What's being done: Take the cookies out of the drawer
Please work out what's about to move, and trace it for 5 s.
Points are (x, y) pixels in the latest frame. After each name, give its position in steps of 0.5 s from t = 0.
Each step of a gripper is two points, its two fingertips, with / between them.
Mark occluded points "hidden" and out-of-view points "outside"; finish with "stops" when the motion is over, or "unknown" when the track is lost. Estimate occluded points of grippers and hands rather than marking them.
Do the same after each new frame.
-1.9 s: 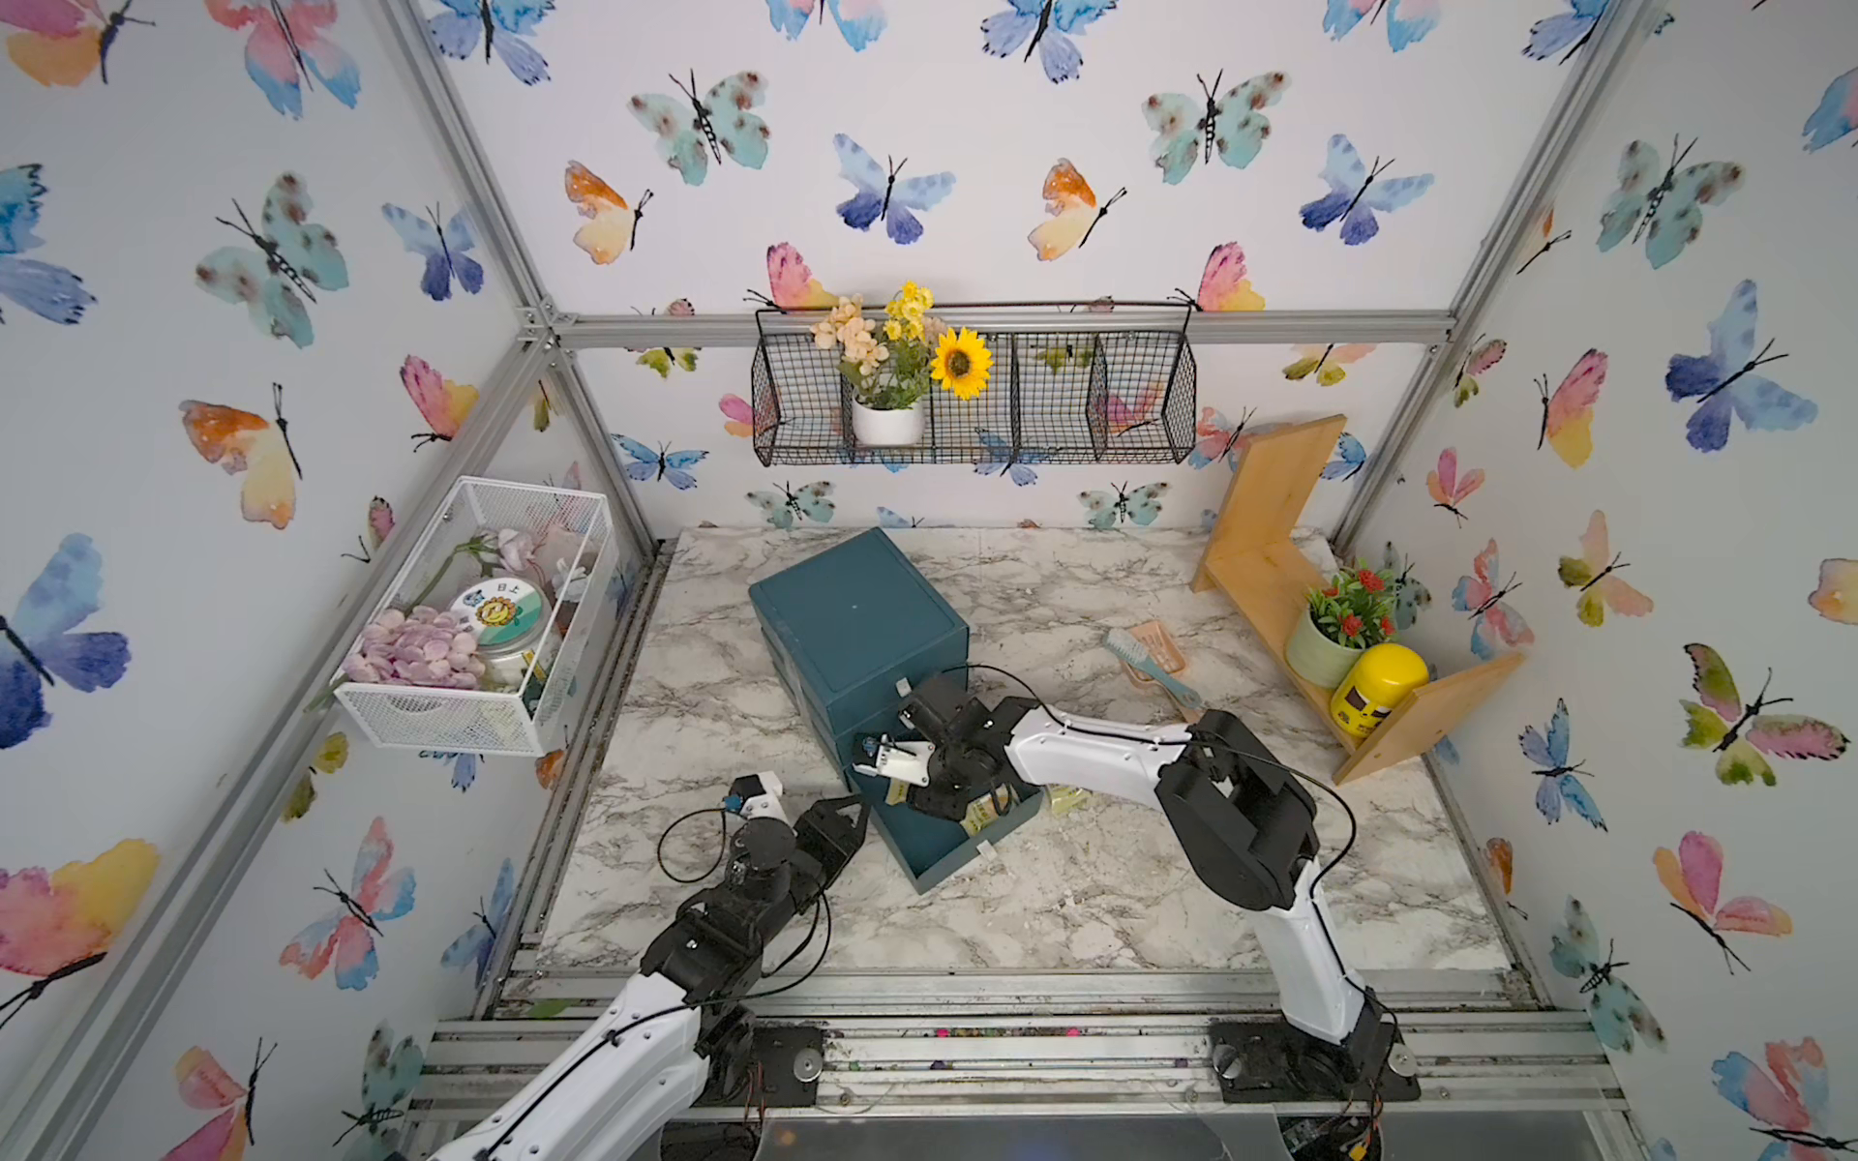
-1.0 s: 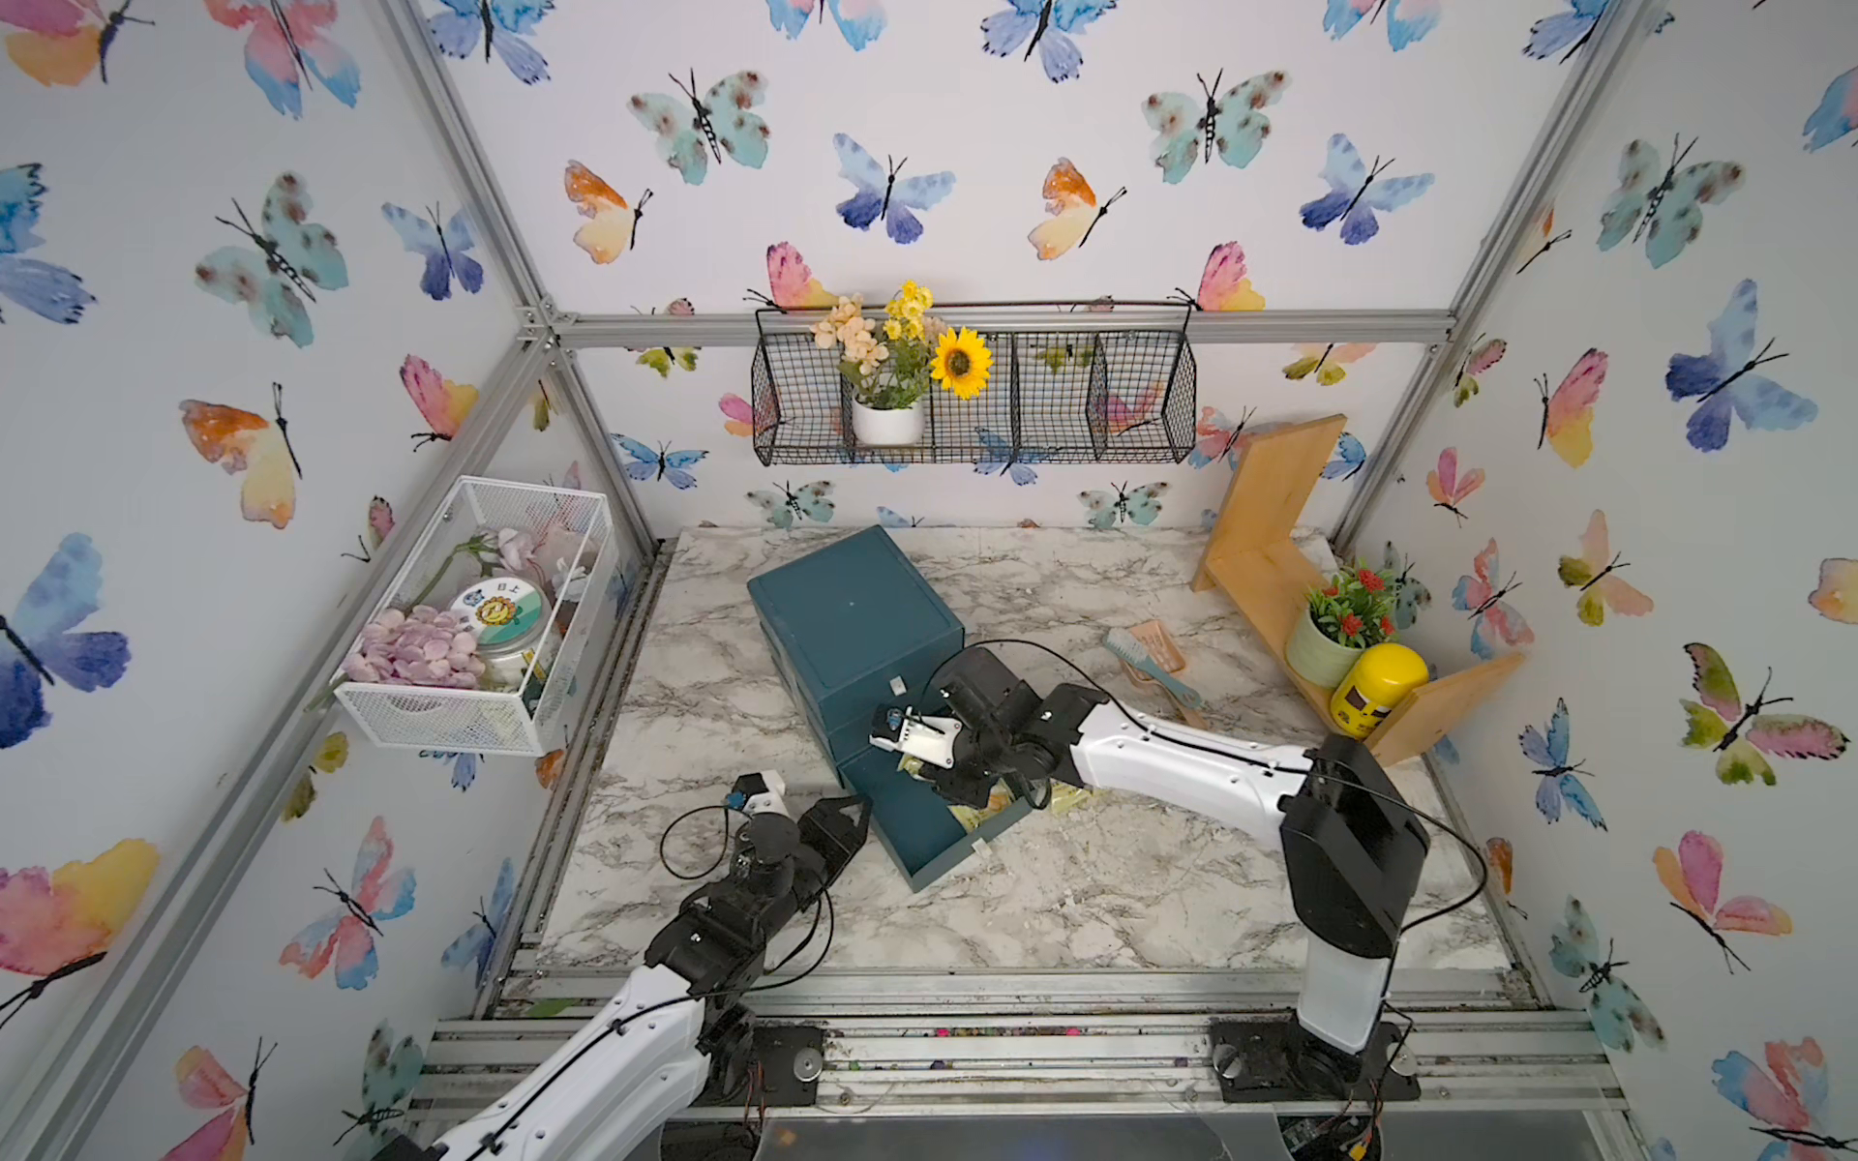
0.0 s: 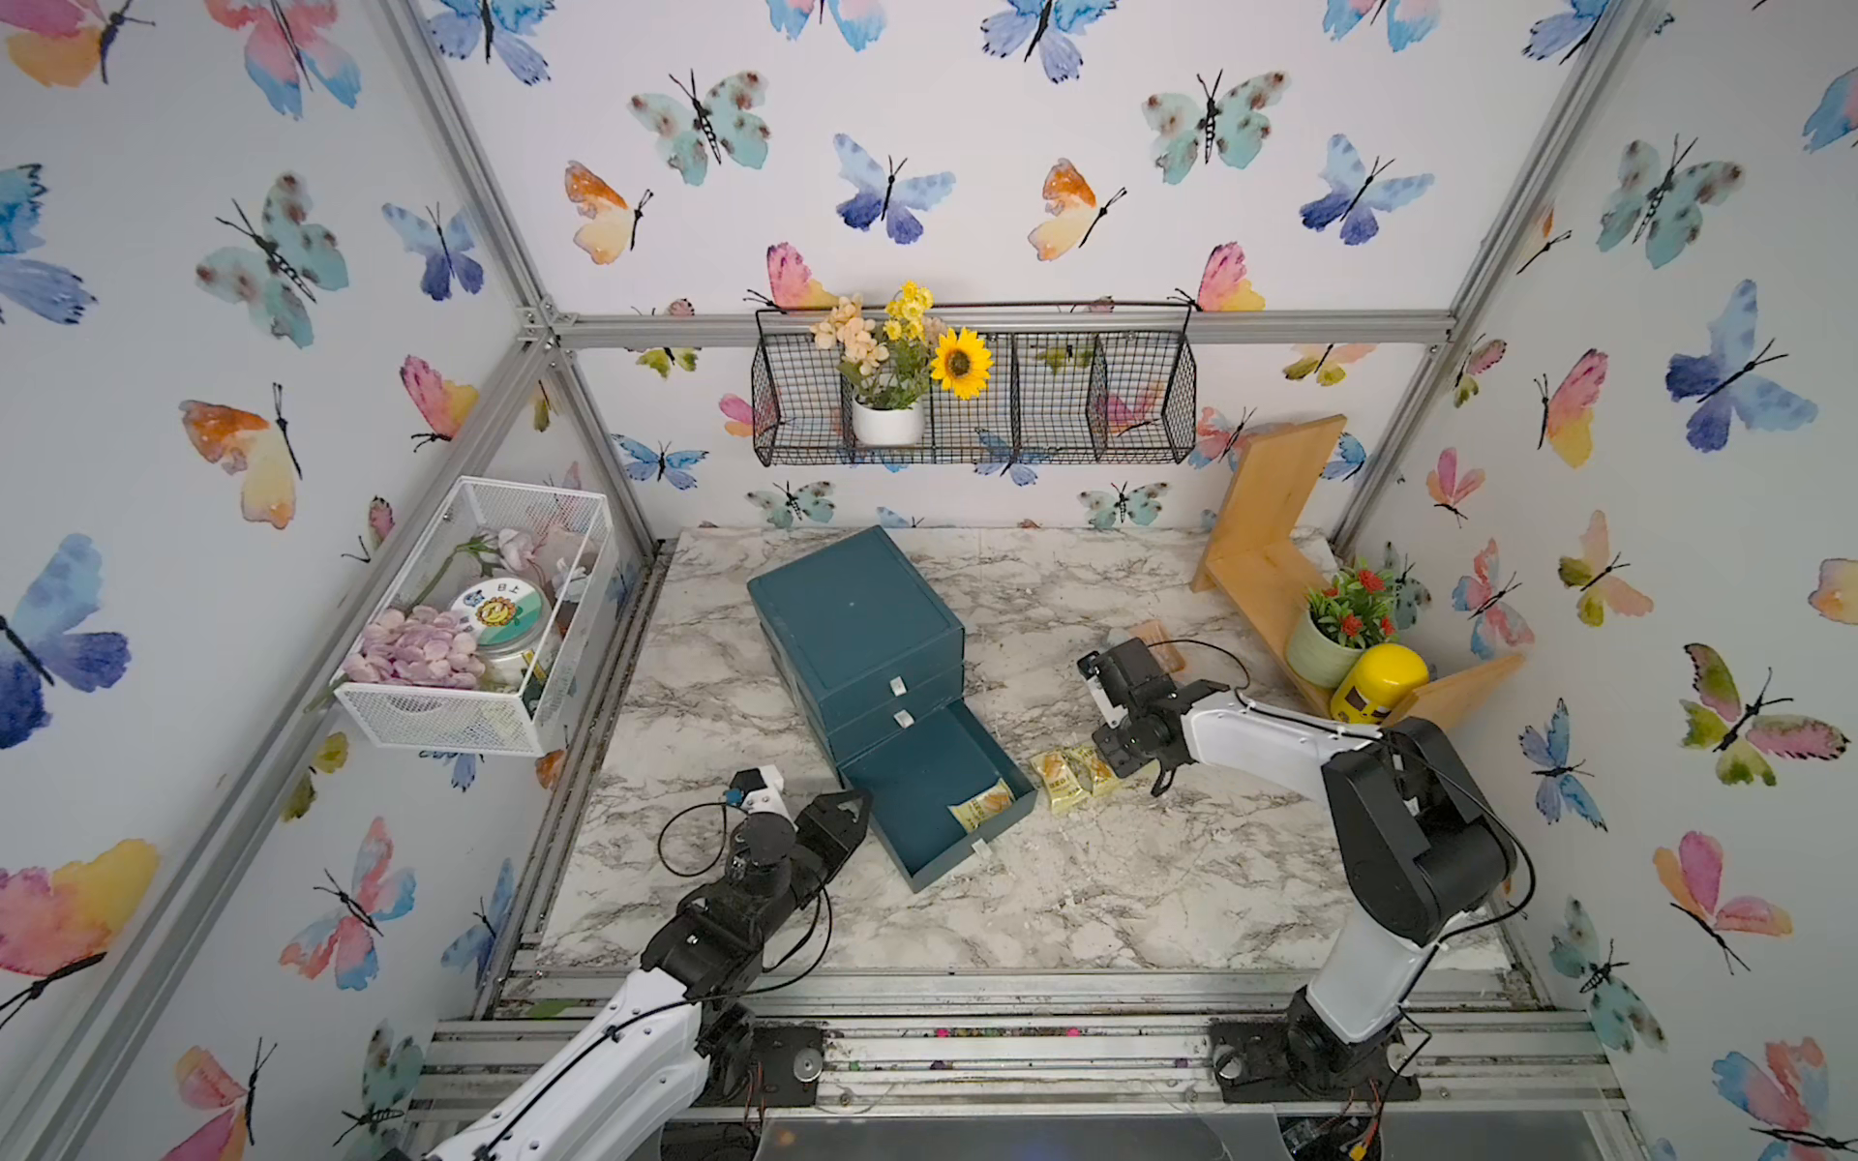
robot's left gripper: (853, 814)/(869, 792) (853, 813)/(869, 791) (853, 812)/(869, 791) (853, 812)/(869, 791) (853, 813)/(869, 791) (853, 813)/(869, 791) (851, 816)/(868, 793) (842, 827)/(858, 801) (817, 815)/(835, 789) (800, 813)/(821, 782) (800, 811)/(821, 780)
robot's right gripper: (1123, 737)/(1134, 730) (1101, 701)/(1134, 680) (1089, 715)/(1112, 699) (1069, 734)/(1086, 723) (1098, 741)/(1115, 733) (1042, 690)/(1066, 668) (954, 765)/(951, 728) (960, 806)/(938, 767) stops

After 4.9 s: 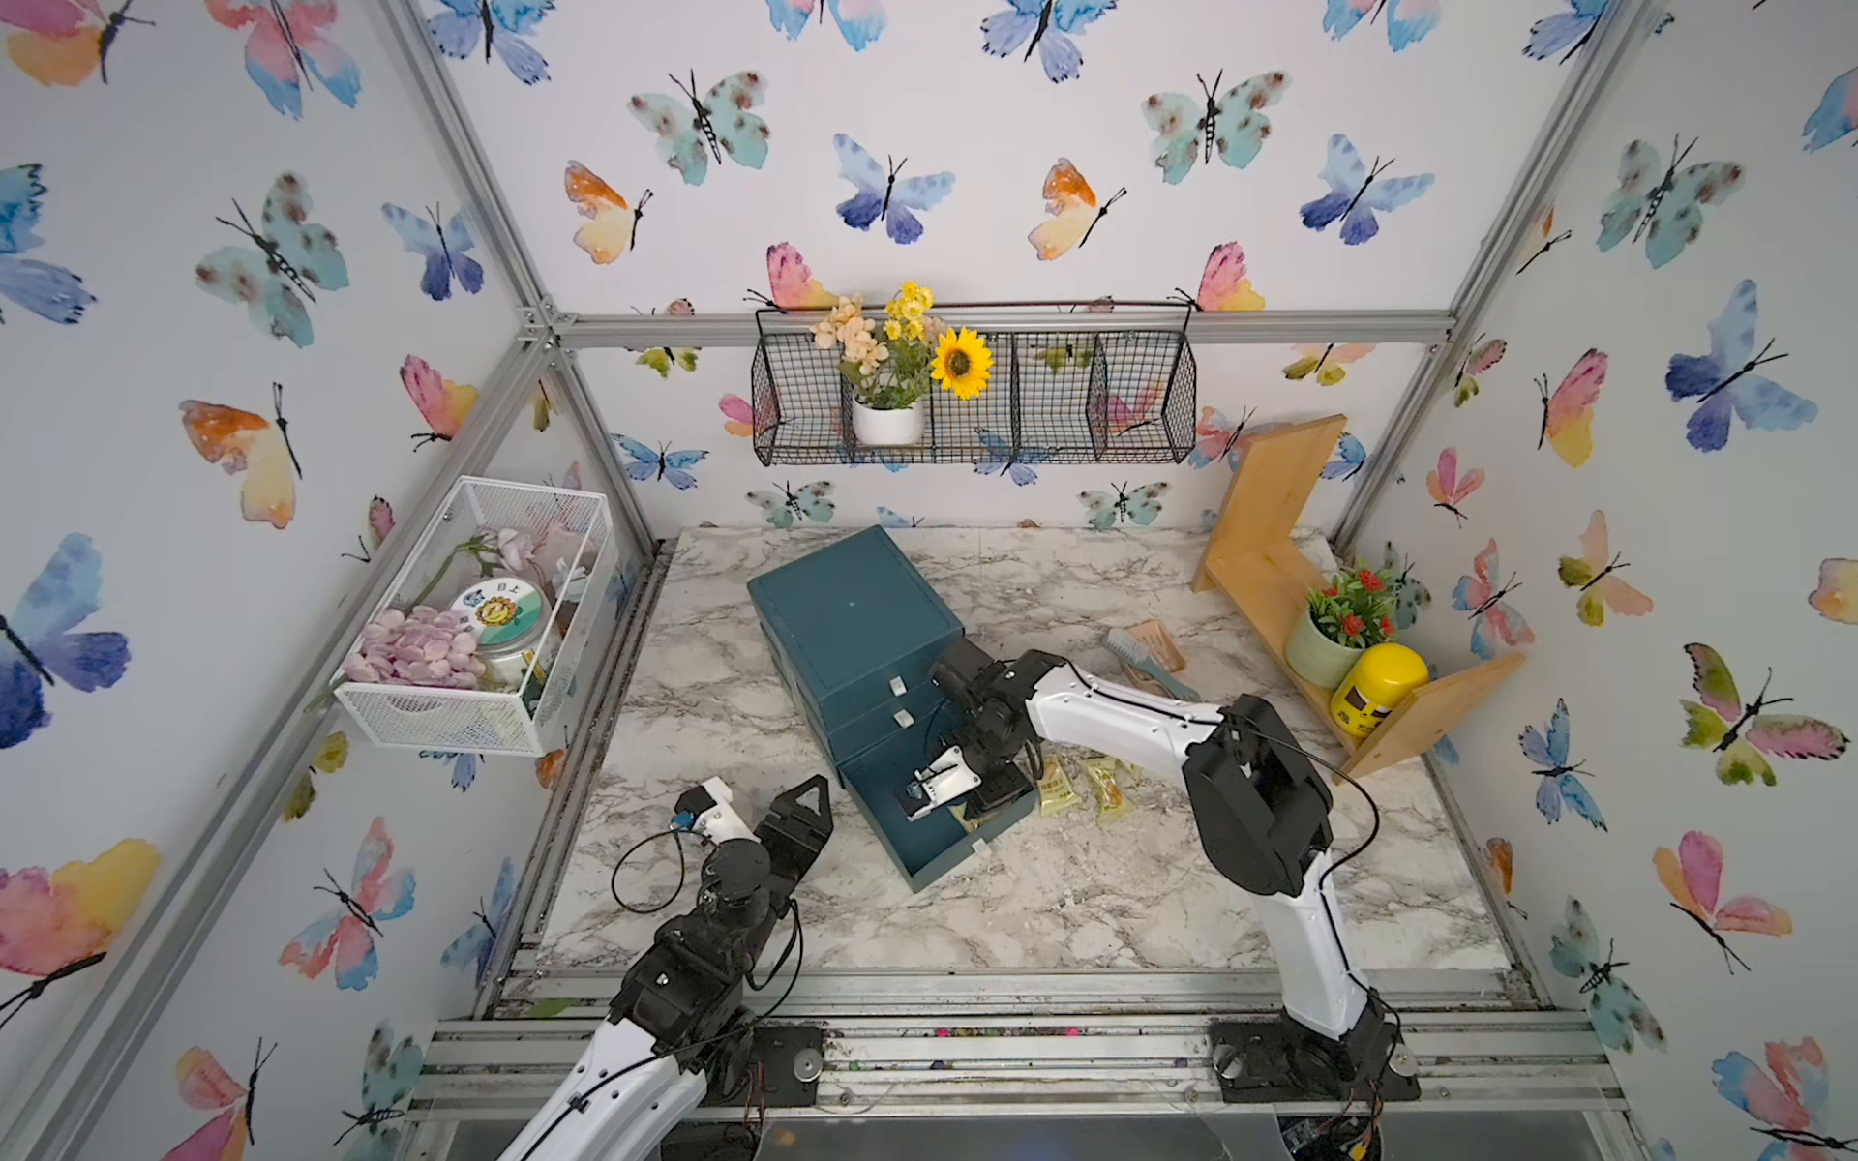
yellow cookie packet: (981, 807) (979, 803) (978, 801) (978, 801) (978, 801) (978, 801) (978, 801) (978, 801) (978, 801) (962, 789) (944, 784)
robot's right gripper: (965, 814)/(941, 777) (947, 790)/(929, 754) (931, 778)/(921, 739) (970, 794)/(963, 754) (981, 798)/(972, 759) (972, 793)/(966, 764) (944, 786)/(940, 757) (958, 808)/(954, 771) (963, 820)/(959, 783) (951, 804)/(949, 776) (937, 801)/(940, 758)

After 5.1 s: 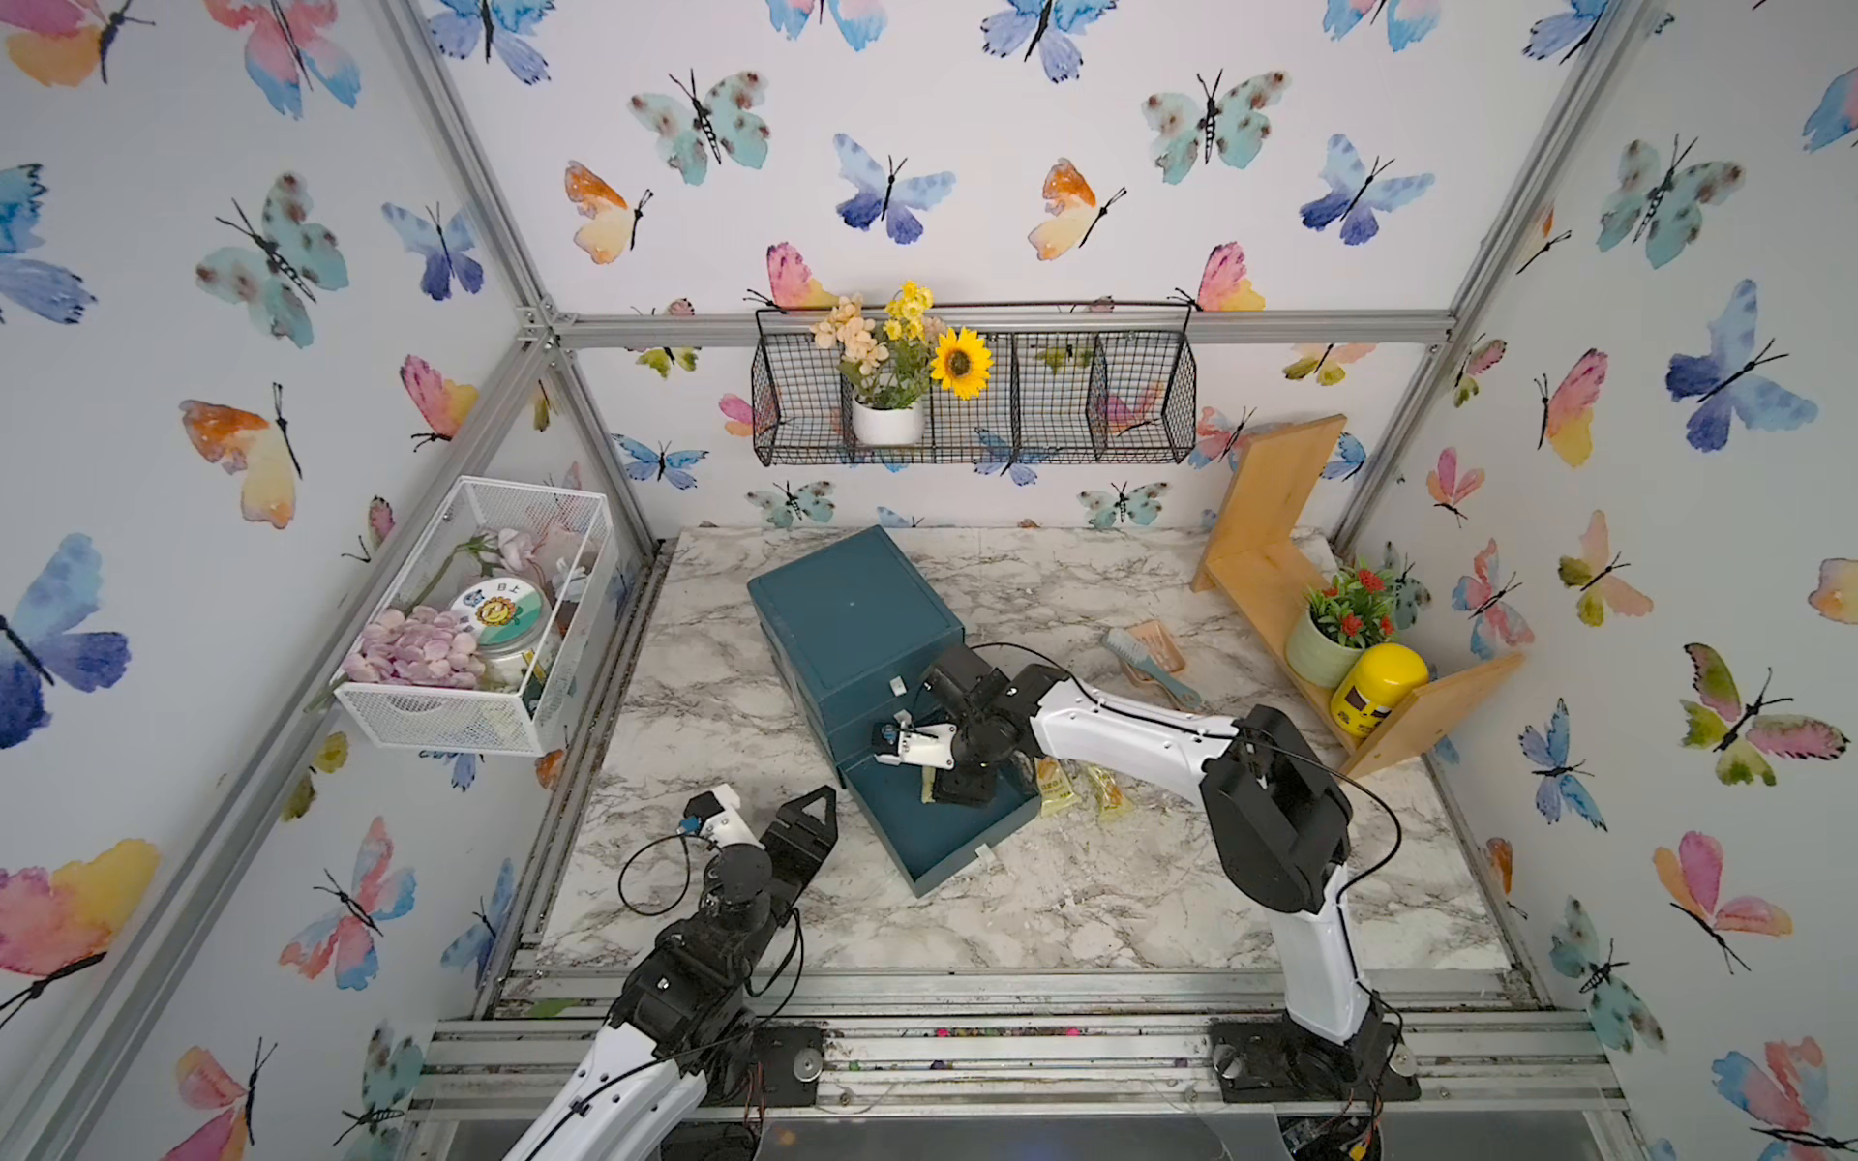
yellow cookie packet: (941, 784) (941, 787) (941, 787) (943, 784) (963, 768) (999, 747) (1036, 725) (1051, 717) stops
robot's left gripper: (809, 822)/(830, 791) (809, 820)/(830, 790) (808, 820)/(829, 790) (808, 821)/(828, 791) (808, 821)/(828, 791) (808, 821)/(829, 792) (815, 824)/(836, 795) (816, 815)/(838, 786) (789, 767)/(817, 737) (742, 692)/(795, 637) (723, 676)/(781, 623)
robot's right gripper: (936, 798)/(941, 754) (946, 806)/(952, 762) (948, 799)/(953, 768) (949, 793)/(953, 767) (967, 780)/(974, 754) (1044, 739)/(1060, 721) (1051, 704)/(1070, 692) (1039, 722)/(1070, 705) (1050, 704)/(1085, 689) (1041, 865)/(1067, 842) (989, 890)/(1012, 865)

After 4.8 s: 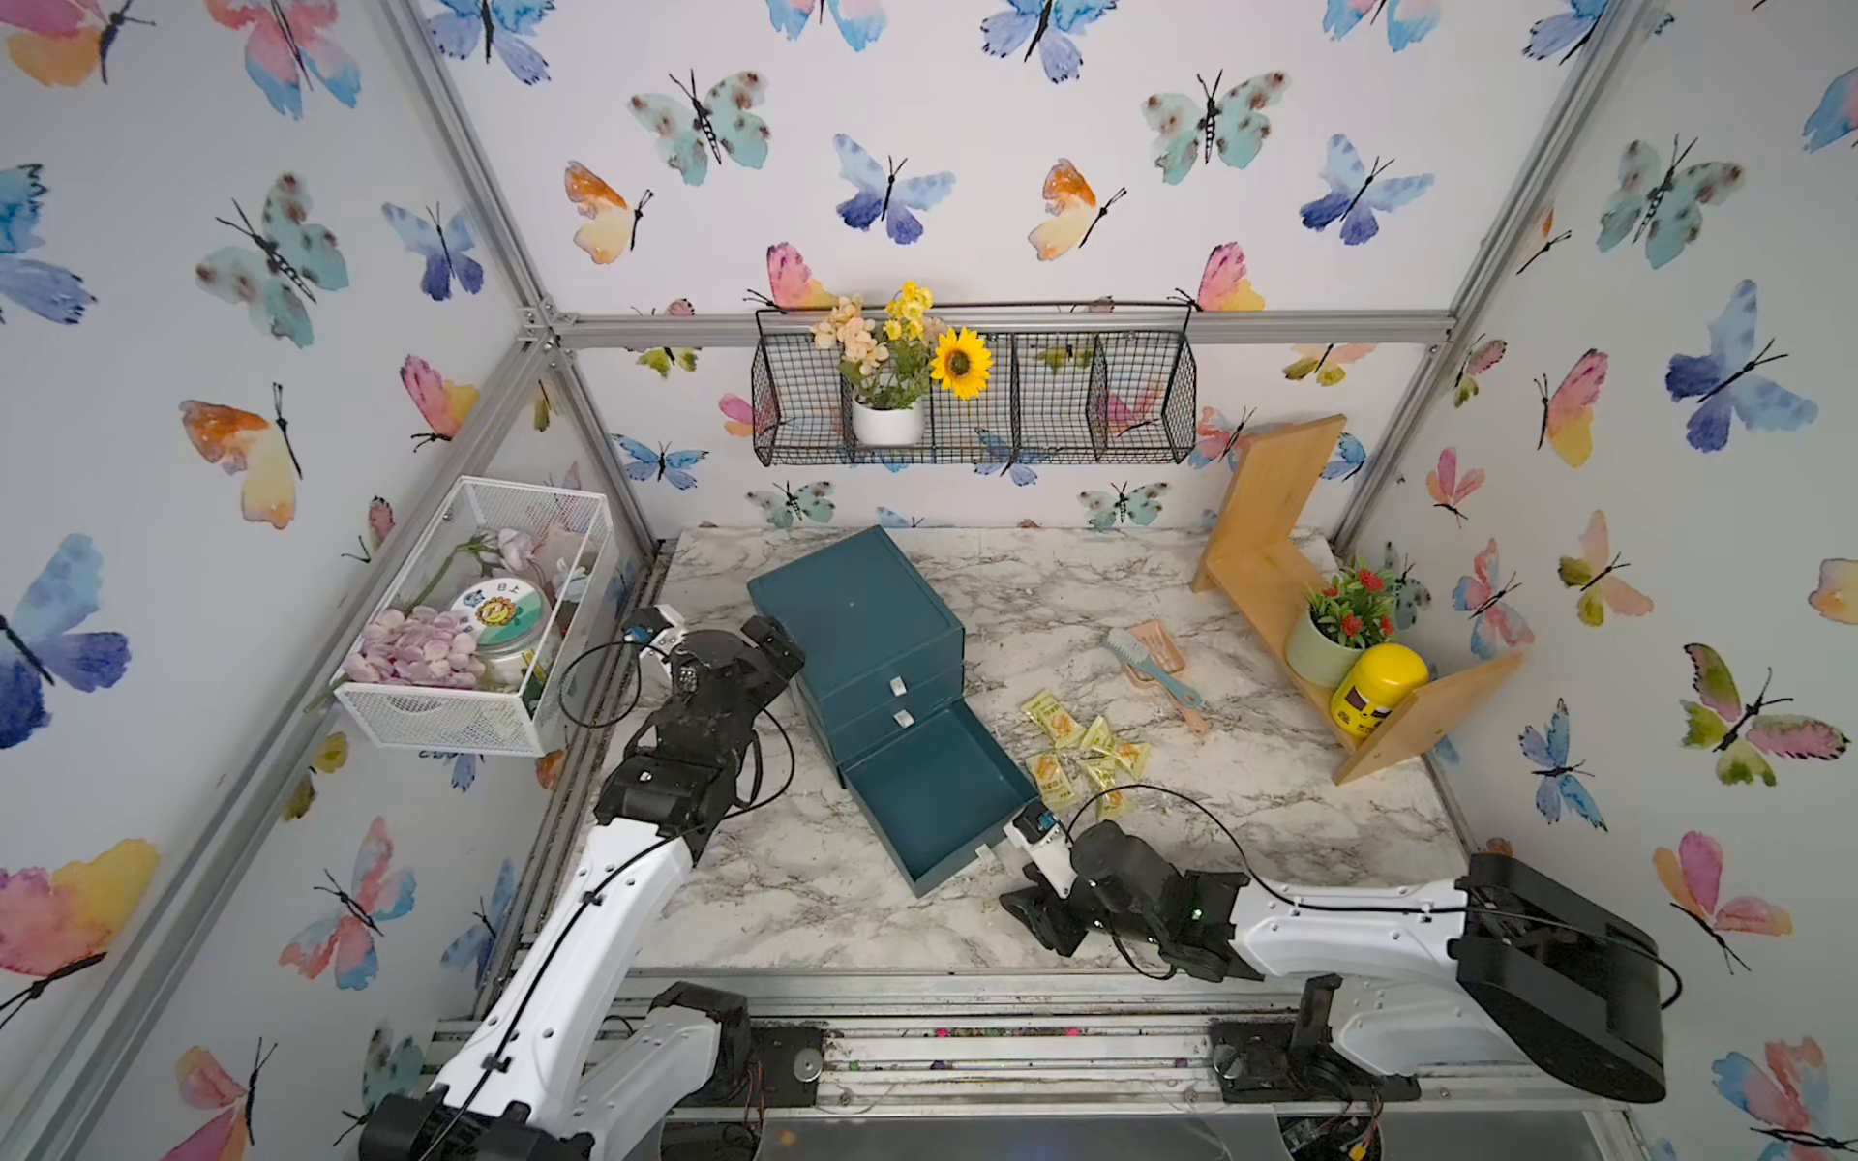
teal drawer with pull tab: (943, 798) (941, 796) (926, 778) (898, 740) (880, 711) stops
teal drawer with pull tab: (862, 662) (862, 662) (862, 662) (862, 662) (862, 662) (862, 662) (862, 662) (862, 661) (860, 659) (876, 681) (896, 707)
robot's left gripper: (718, 677)/(774, 623) (748, 667)/(799, 622) (771, 669)/(811, 634) stops
robot's right gripper: (1003, 897)/(1025, 870) (974, 874)/(995, 852) (943, 846)/(963, 827) (908, 800)/(928, 786) (881, 761)/(901, 749) (881, 765)/(911, 749) (887, 755)/(909, 753) (882, 723)/(898, 733) (879, 710)/(889, 718) (895, 724)/(896, 725) (930, 758)/(931, 759)

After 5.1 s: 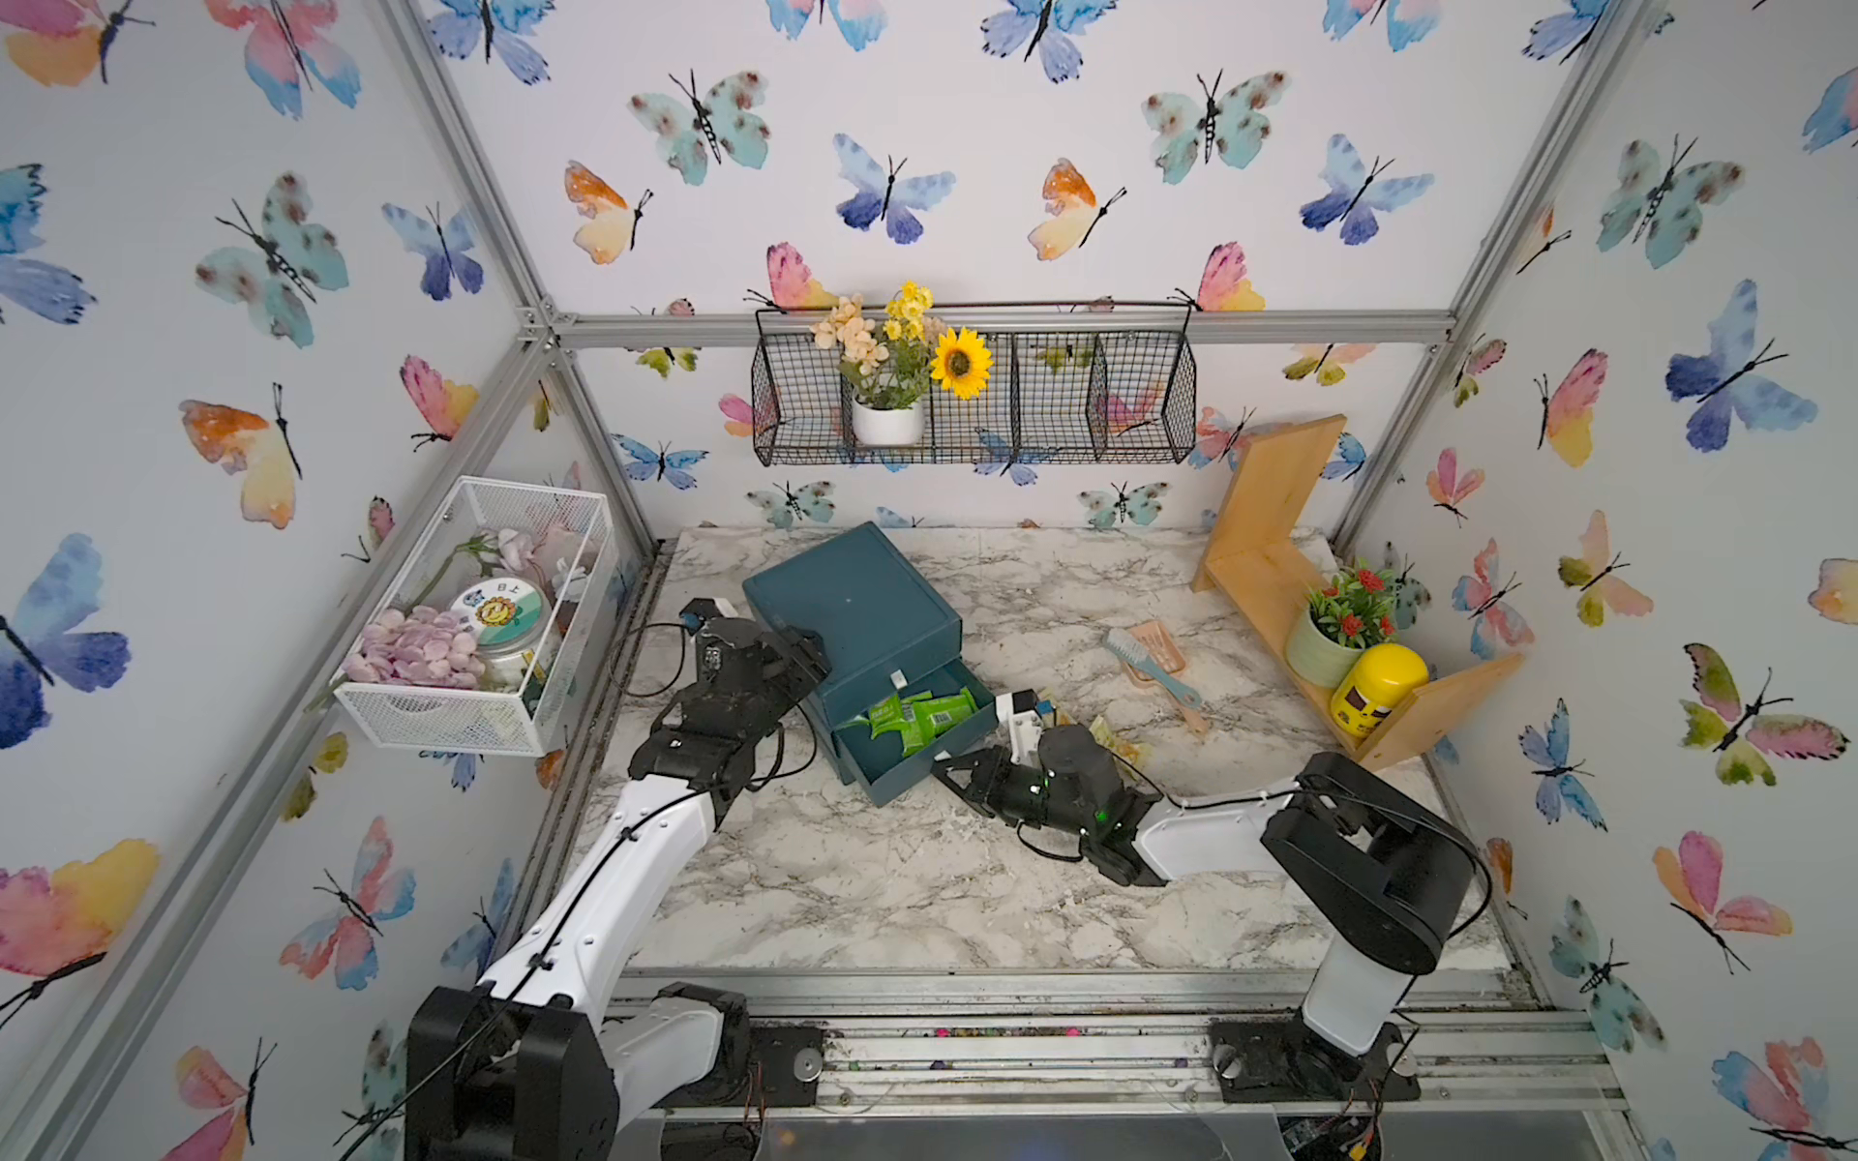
teal drawer with pull tab: (900, 711) (923, 737) stops
green cookie packet: (883, 705) (903, 726) stops
green cookie packet: (915, 723) (938, 749) stops
robot's right gripper: (935, 763)/(936, 764) (959, 790)/(960, 790) (963, 805)/(964, 806) (960, 807)/(968, 814) (983, 753)/(1016, 754) (927, 736)/(967, 709) (899, 722)/(934, 706) (901, 728)/(933, 718) (897, 732)/(927, 724) (899, 733)/(917, 728) (896, 728)/(903, 727)

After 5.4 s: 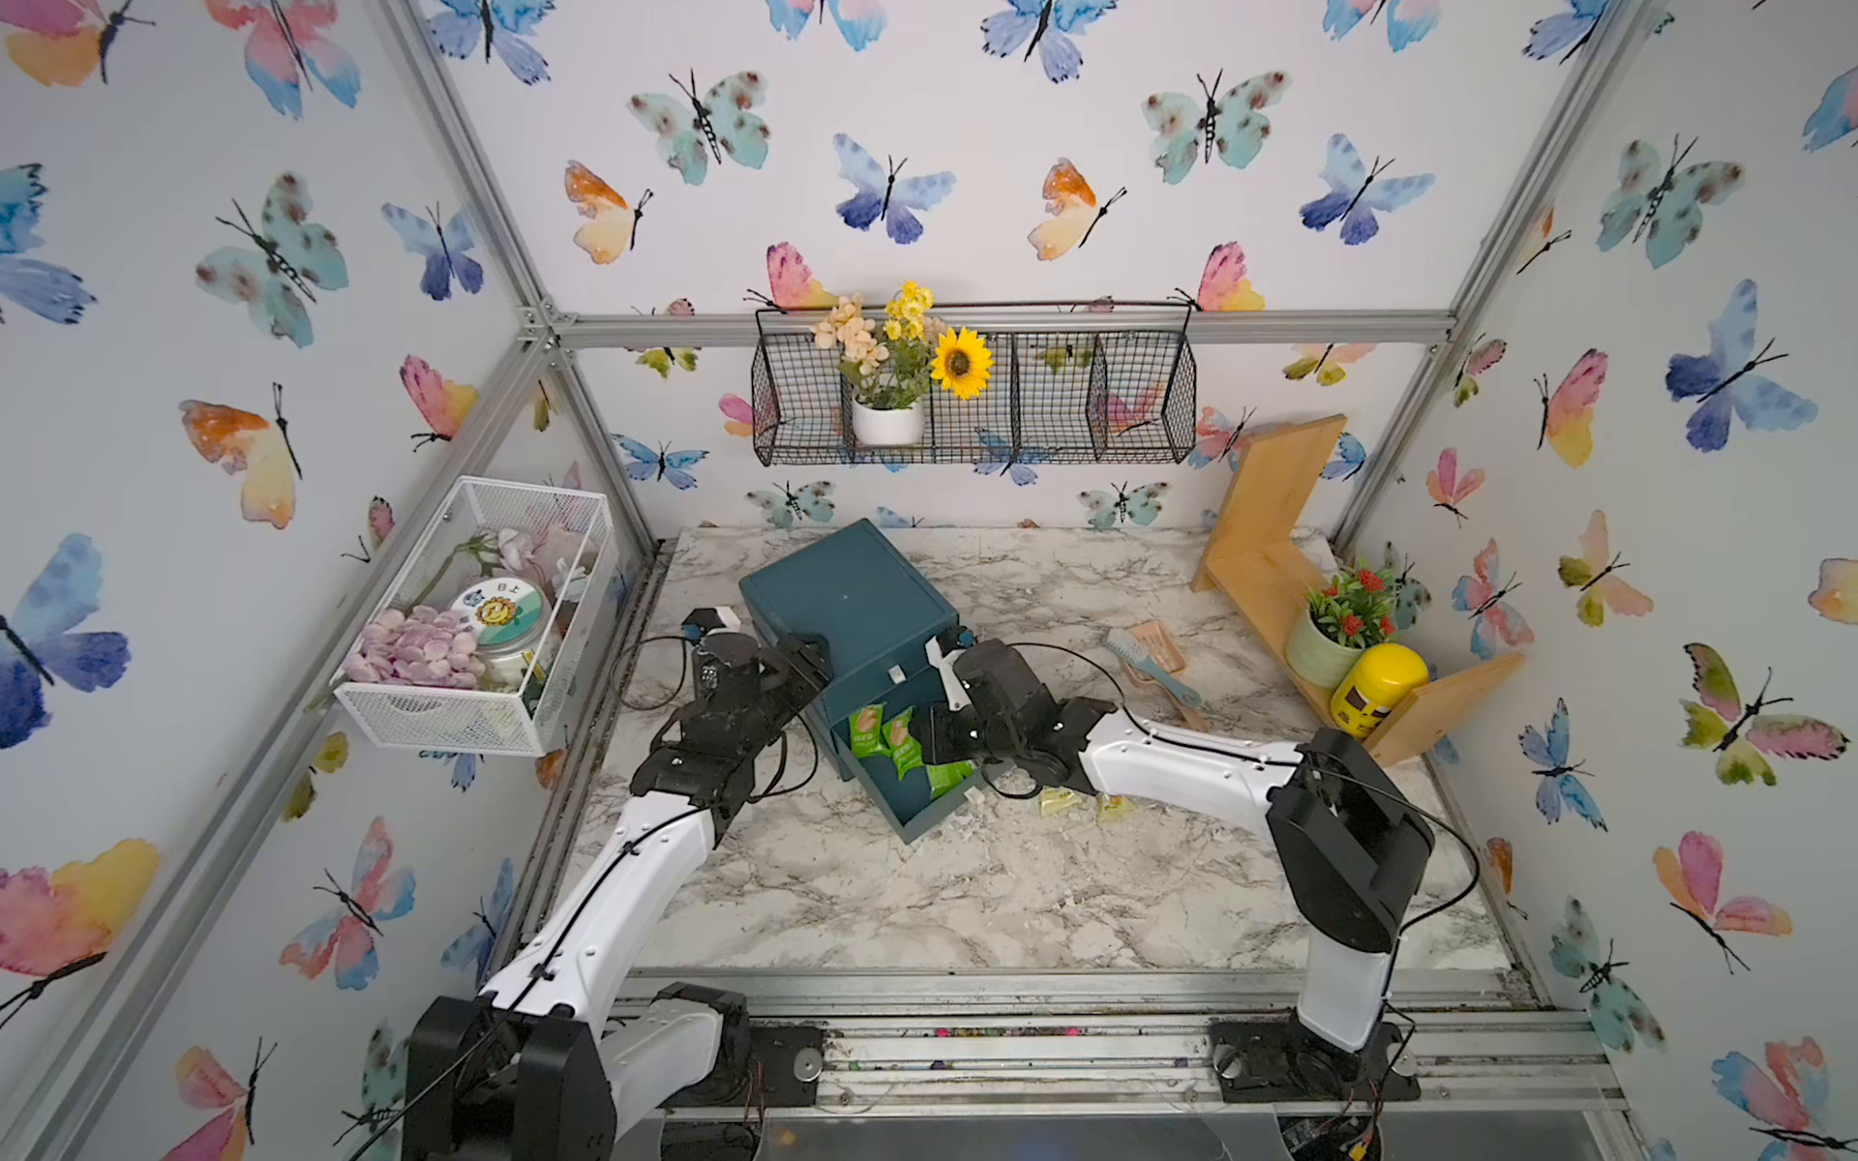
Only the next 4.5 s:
green cookie packet: (900, 740) (903, 746) (906, 752) (900, 752) (894, 752) (905, 742) (950, 713) (1019, 761) (1072, 840) (1074, 856)
robot's right gripper: (907, 725)/(908, 725) (906, 721)/(914, 721) (895, 730)/(924, 724) (887, 739)/(911, 733) (886, 743)/(898, 740) (903, 732)/(910, 730) (940, 697)/(947, 696) (1061, 715)/(1069, 715) (1070, 832)/(1077, 833) (1069, 832)/(1082, 833)

